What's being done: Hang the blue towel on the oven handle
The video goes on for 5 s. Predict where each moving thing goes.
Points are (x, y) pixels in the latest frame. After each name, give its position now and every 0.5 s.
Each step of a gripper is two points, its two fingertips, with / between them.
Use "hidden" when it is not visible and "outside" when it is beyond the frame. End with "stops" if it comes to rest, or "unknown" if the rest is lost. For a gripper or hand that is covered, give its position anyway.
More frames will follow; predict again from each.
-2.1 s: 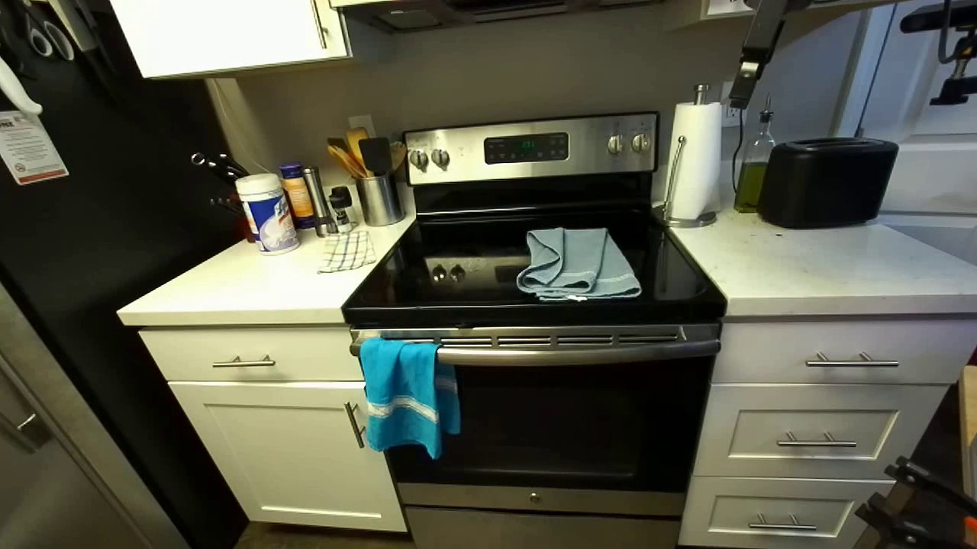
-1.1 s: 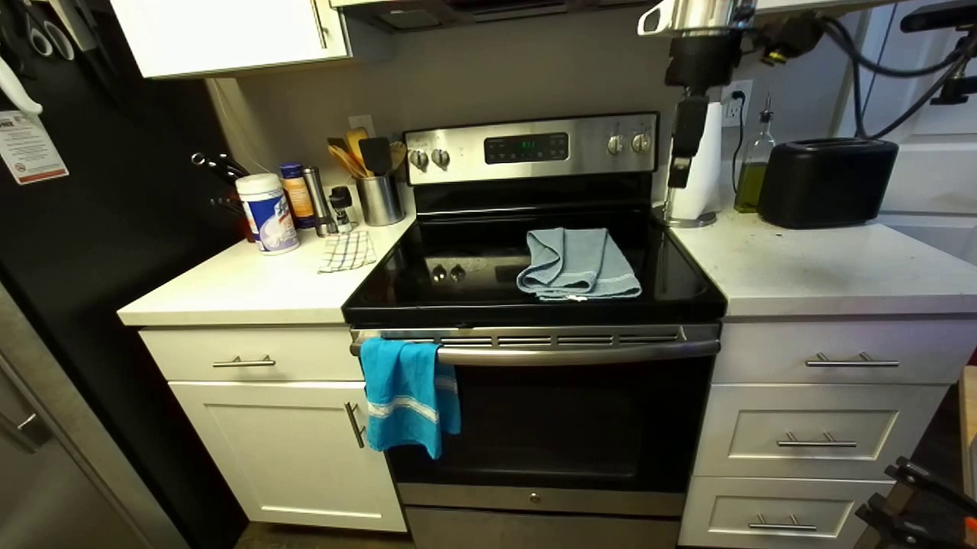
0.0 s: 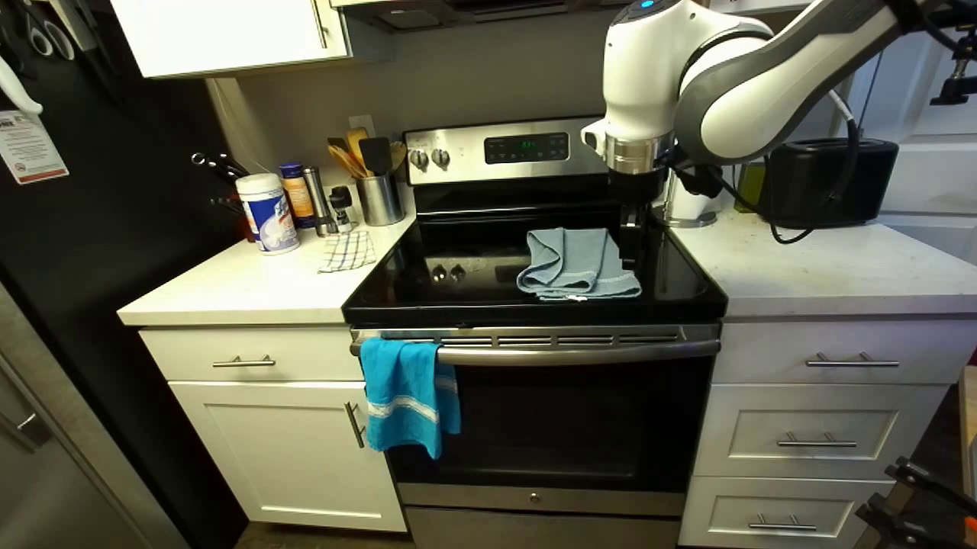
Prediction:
gripper: (634, 231)/(628, 266) (595, 227)/(588, 262) (586, 229)/(578, 263) (583, 239)/(574, 273) (569, 245)/(561, 280) (554, 250)/(547, 285) (554, 257)/(547, 292) (557, 254)/(551, 289) stops

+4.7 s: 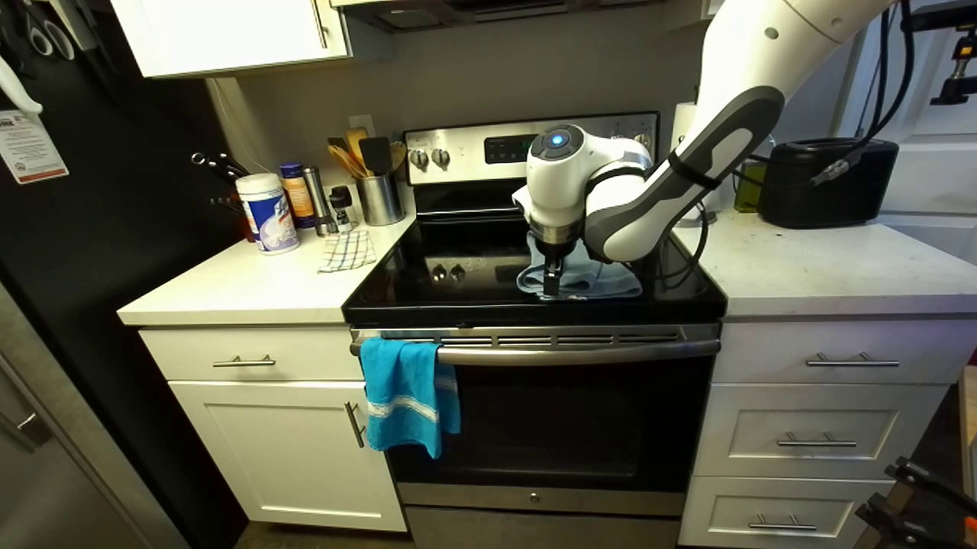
gripper: (558, 256)/(552, 292) (564, 254)/(559, 289) (567, 248)/(563, 283) (565, 244)/(561, 280) (565, 240)/(560, 275) (566, 233)/(561, 268) (566, 234)/(561, 269) (566, 233)/(560, 265) (563, 247)/(561, 262) (563, 247)/(560, 264) (561, 241)/(556, 274)

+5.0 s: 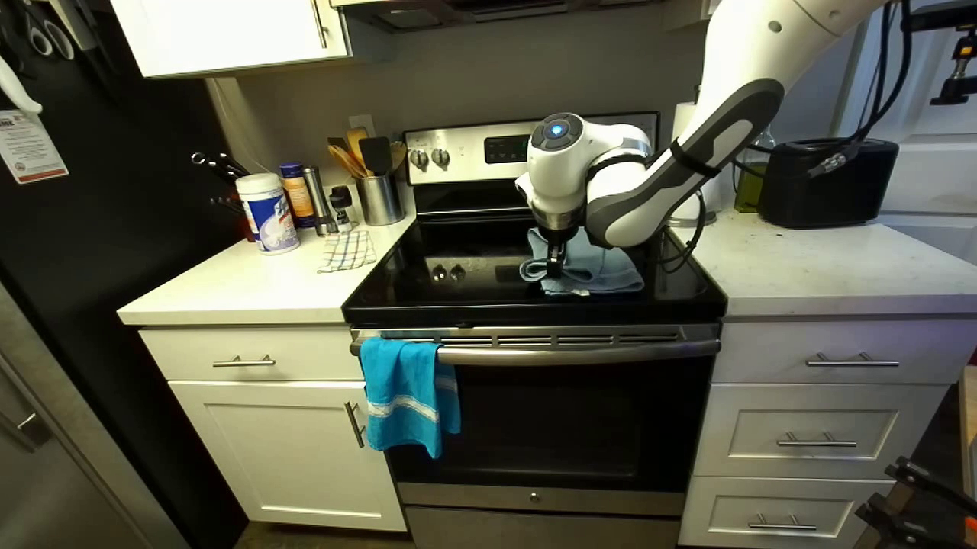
light blue towel: (580, 262) (580, 263) (580, 263) (581, 262) (582, 262) (582, 261) (581, 259) (580, 243) (583, 210) (587, 178) (586, 157)
gripper: (561, 241)/(556, 274) (559, 243)/(553, 278) (560, 242)/(554, 277) (569, 238)/(562, 272) (569, 241)/(564, 269) (568, 251)/(566, 262) (566, 254)/(565, 256) (572, 189)/(571, 191) (585, 95)/(584, 97) (595, 32)/(594, 35) outside

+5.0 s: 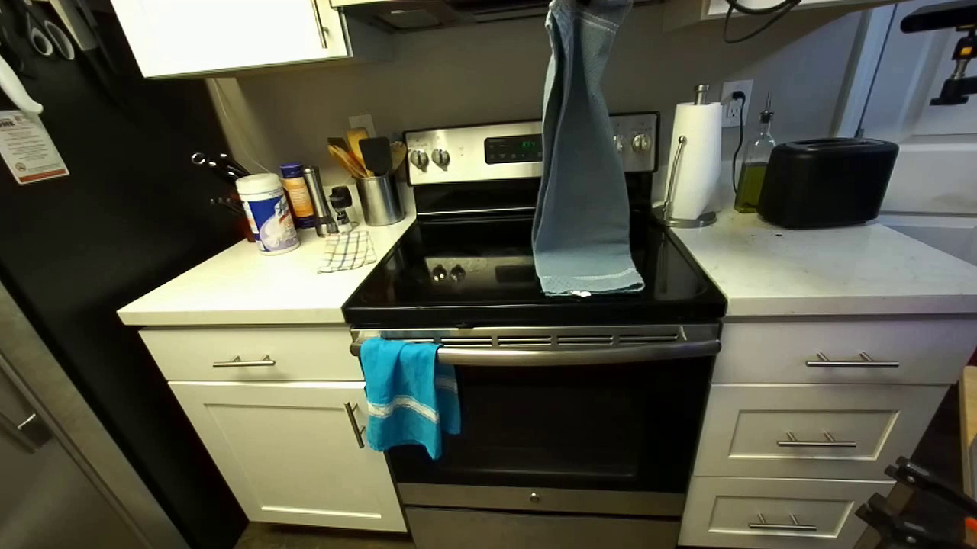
light blue towel: (586, 157) (586, 146) (595, 138) (594, 145) (583, 159) (573, 174) (556, 195) (531, 229) (518, 270) (517, 307) (518, 341)
gripper: outside outside outside outside outside outside (549, 15)/(548, 17) (520, 72)/(519, 74) (511, 124)/(510, 126) (498, 192)/(498, 194) (495, 257)/(495, 259)

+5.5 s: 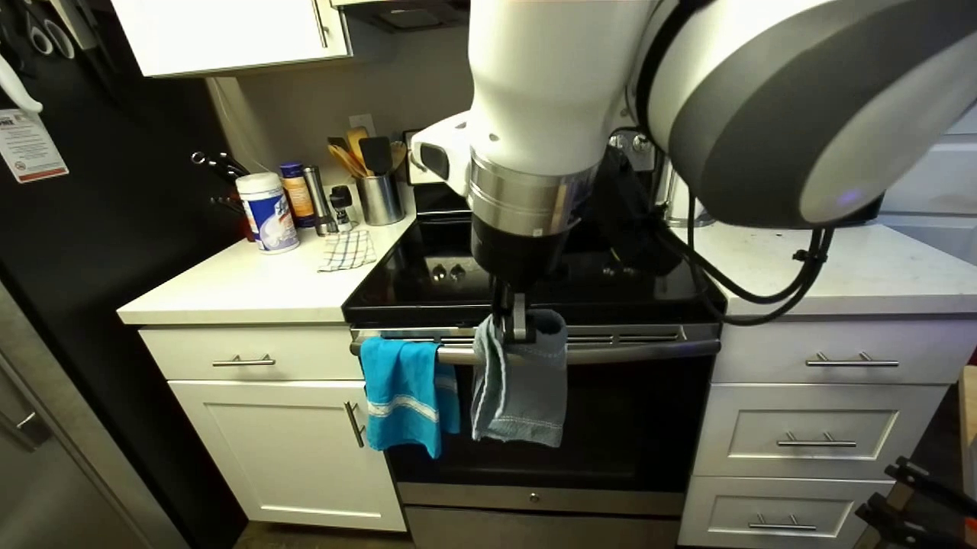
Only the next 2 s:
light blue towel: (519, 377) (524, 397) stops
gripper: (499, 331)/(500, 335) (540, 379)/(541, 383) (546, 369)/(546, 372) (544, 362)/(545, 386) (536, 341)/(535, 391)

